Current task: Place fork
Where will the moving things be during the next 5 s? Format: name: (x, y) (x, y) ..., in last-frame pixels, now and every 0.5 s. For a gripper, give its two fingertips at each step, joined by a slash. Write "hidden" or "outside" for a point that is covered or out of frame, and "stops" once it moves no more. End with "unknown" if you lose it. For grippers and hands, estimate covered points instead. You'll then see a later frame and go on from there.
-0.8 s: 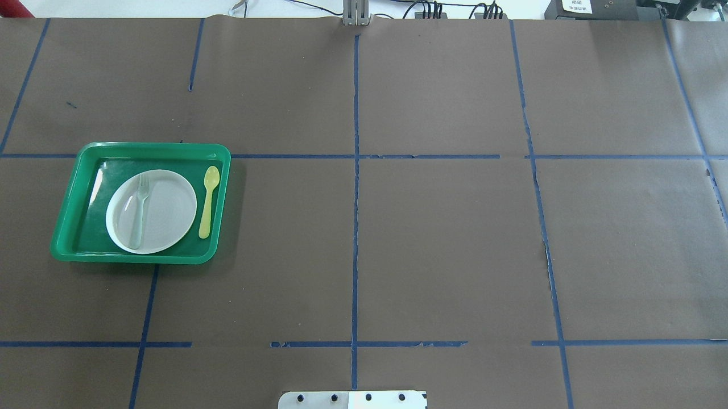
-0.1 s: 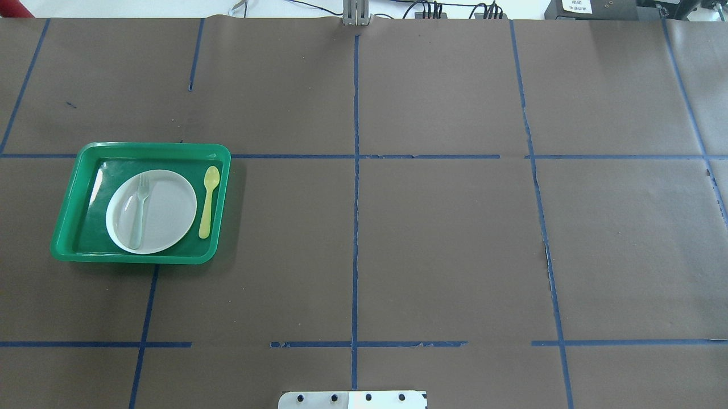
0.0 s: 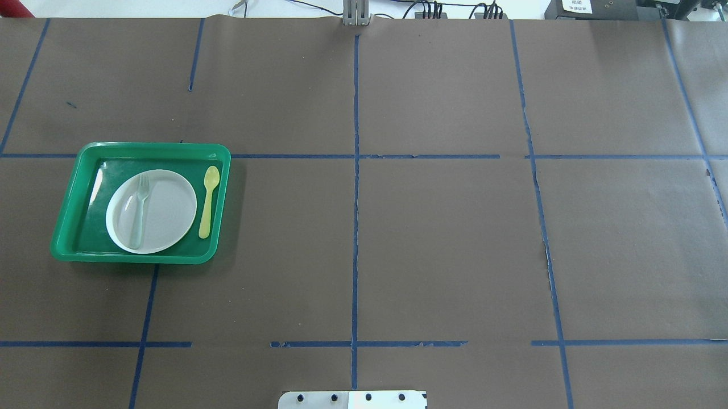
pale plastic fork: (140, 210) (140, 210) (140, 210) (140, 210) (140, 210) (140, 210) (137, 210) (125, 207) (113, 204) (102, 202) (93, 199)
robot's left gripper: outside outside/(0, 164) (54, 183)/(92, 187) (101, 182)/(139, 185) (112, 190)/(148, 194) (121, 199)/(155, 203) (128, 205)/(158, 209) (144, 207)/(149, 208) (123, 201)/(129, 202) (93, 200)/(98, 201) (93, 194)/(98, 195)

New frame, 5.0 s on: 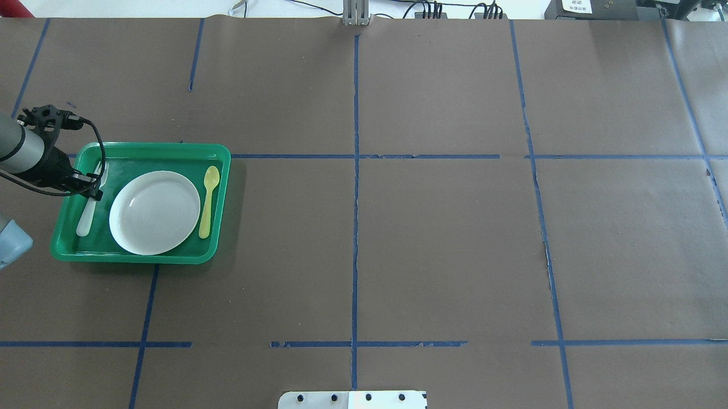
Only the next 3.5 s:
robot's left gripper: (94, 193)/(99, 194) (78, 185)/(108, 189) (8, 144)/(49, 154) outside outside outside stops

